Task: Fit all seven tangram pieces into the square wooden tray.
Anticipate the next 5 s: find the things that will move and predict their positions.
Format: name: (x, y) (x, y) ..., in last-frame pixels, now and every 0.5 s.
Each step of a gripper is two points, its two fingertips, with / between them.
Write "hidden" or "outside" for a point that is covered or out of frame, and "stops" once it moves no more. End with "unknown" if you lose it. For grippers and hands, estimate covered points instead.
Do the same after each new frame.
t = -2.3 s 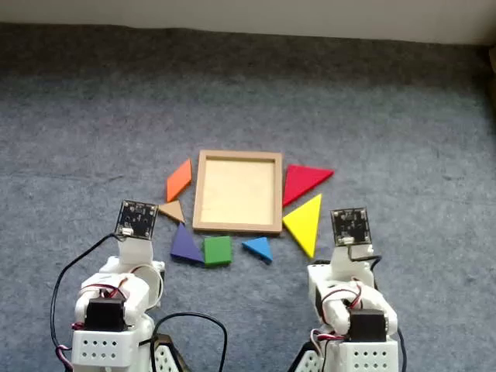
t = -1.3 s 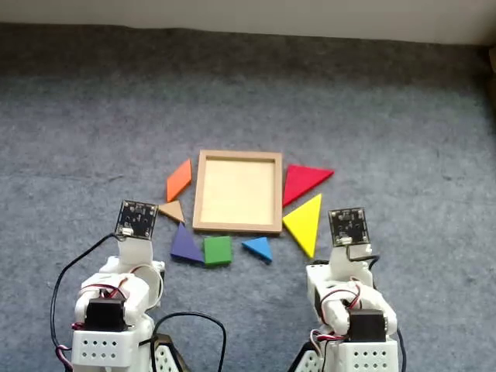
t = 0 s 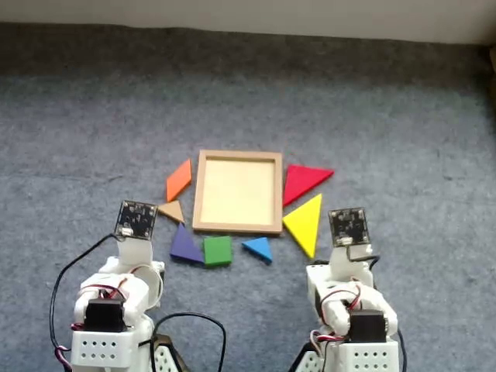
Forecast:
right gripper: (325, 263)/(333, 263) (340, 248)/(348, 248) (354, 233)/(362, 233) (341, 222)/(349, 222) (321, 214)/(329, 213) (304, 208)/(314, 208) (298, 206)/(319, 205) (288, 202)/(321, 199) (291, 201)/(328, 201) (293, 201)/(335, 203) (294, 211)/(342, 216)

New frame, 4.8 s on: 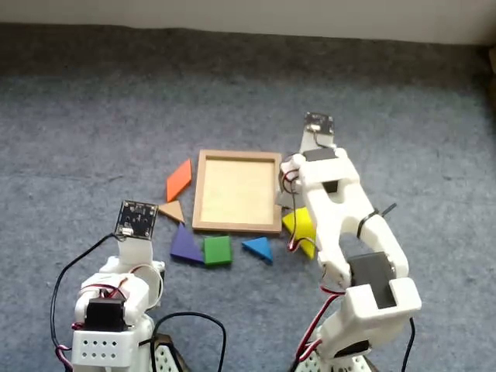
large yellow triangle: (305, 223) (318, 231) (326, 232) (327, 236) (328, 238) (329, 239) (328, 238) (325, 237) (323, 235) (318, 233) (315, 232)
right gripper: (295, 201)/(339, 204) (293, 227)/(346, 234) (315, 227)/(353, 218) (317, 240)/(349, 222) (317, 246)/(347, 225) (315, 243)/(346, 227) (311, 238)/(344, 226) (307, 233)/(342, 224) (303, 229)/(341, 223) (298, 223)/(336, 219) (297, 218)/(334, 215)

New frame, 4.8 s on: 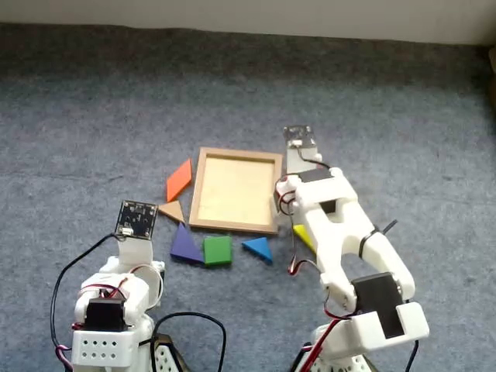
right gripper: (295, 219)/(333, 216) (299, 215)/(336, 213) (302, 213)/(338, 211) (303, 217)/(337, 213) (303, 221)/(336, 216) (303, 225)/(336, 218) (302, 229)/(334, 219) (301, 232)/(332, 220) stops

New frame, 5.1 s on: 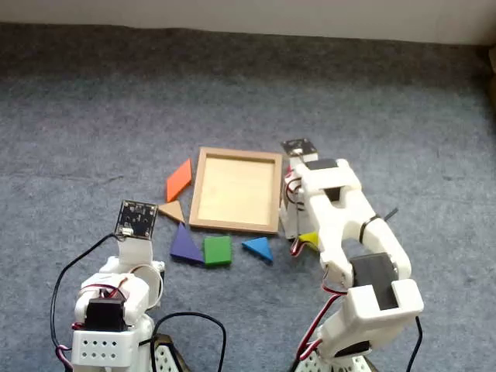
large yellow triangle: (321, 232) (329, 219) (299, 195) (268, 189) (262, 189) (262, 190) (260, 191) (259, 188) (254, 184) (256, 185) (260, 187)
right gripper: (305, 232)/(335, 222) (312, 218)/(343, 210) (281, 193)/(312, 186) (250, 186)/(282, 181) (244, 185)/(276, 181) (243, 184)/(276, 182) (241, 184)/(276, 183) (239, 188)/(273, 182) (232, 188)/(267, 177) (235, 182)/(270, 171) (241, 176)/(276, 166)

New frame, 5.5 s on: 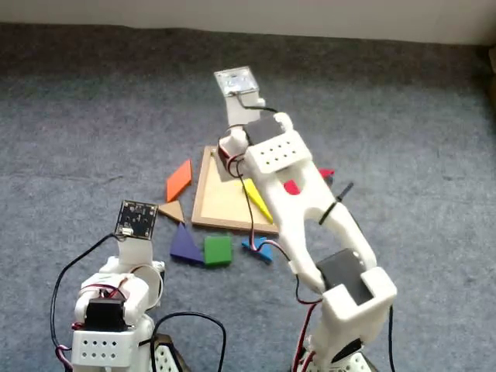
large red triangle: (302, 181) (302, 182) (301, 184) (301, 184) (301, 184) (302, 191) (310, 216) (312, 221) stops
right gripper: (246, 170)/(281, 160) (267, 168)/(302, 163) (287, 166)/(322, 165) (300, 164)/(335, 165) (304, 155)/(337, 156) (305, 171)/(333, 169) (315, 192)/(333, 185) (312, 190)/(325, 187) (305, 192)/(317, 196) (301, 199)/(318, 209) (298, 206)/(330, 226)

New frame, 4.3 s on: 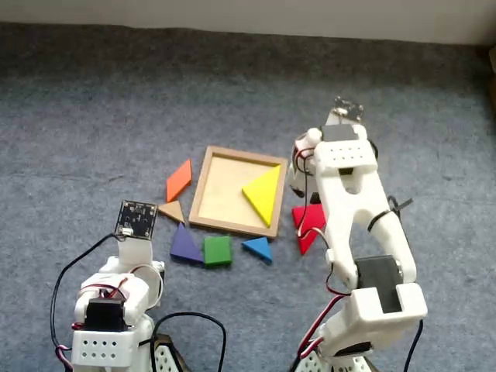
right gripper: (302, 196)/(313, 202) (299, 203)/(325, 219) (293, 204)/(331, 225) (291, 203)/(335, 226) (291, 205)/(336, 225) (291, 206)/(334, 223) (291, 208)/(332, 220) (292, 211)/(331, 218) (294, 213)/(331, 217) (298, 211)/(339, 218) (292, 217)/(337, 226)

